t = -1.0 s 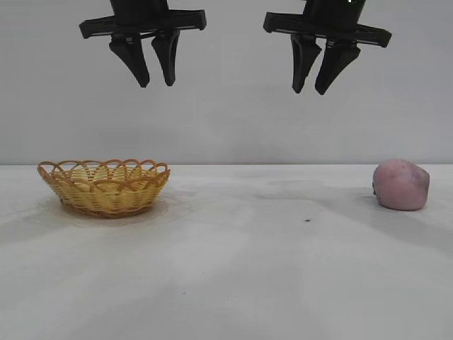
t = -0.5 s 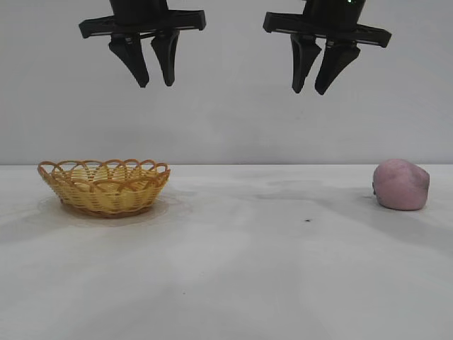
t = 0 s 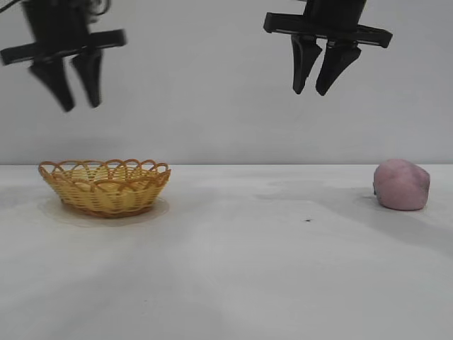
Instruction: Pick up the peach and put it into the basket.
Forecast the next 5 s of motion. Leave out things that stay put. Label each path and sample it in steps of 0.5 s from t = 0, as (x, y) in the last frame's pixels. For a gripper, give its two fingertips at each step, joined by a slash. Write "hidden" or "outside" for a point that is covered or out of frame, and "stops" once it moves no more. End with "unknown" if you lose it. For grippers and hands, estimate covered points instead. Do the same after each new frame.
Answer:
yellow woven basket: (105, 188) (105, 188) (139, 155) (188, 158) (205, 187) (204, 201) stops
left gripper: (69, 110)/(96, 107) (45, 165)/(72, 161) (74, 153)/(88, 146) (116, 165)/(122, 152) (125, 198)/(134, 180) (114, 219)/(155, 187) (92, 145)/(138, 113) outside outside outside outside
right gripper: (298, 93)/(321, 95) (295, 101)/(319, 102) (295, 103)/(319, 105) (298, 106)/(322, 107) (300, 107)/(325, 108) (300, 107)/(325, 108) (300, 107)/(325, 108) (299, 107)/(324, 109) (300, 109)/(325, 110) (306, 112)/(330, 112) (318, 115)/(342, 115)

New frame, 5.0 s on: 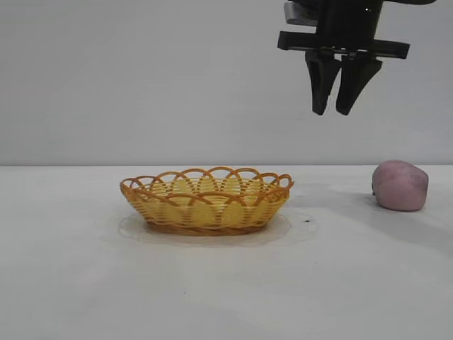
pink peach: (401, 185) (401, 185) (394, 186) (235, 138) (192, 177) (192, 189) stops
right gripper: (319, 115)/(343, 115) (378, 134)/(404, 133) (382, 174)/(398, 169) (232, 121)/(249, 115) (187, 160)/(207, 159) (230, 110)/(275, 114) (385, 110)/(422, 110) (434, 111)/(452, 111) outside outside outside

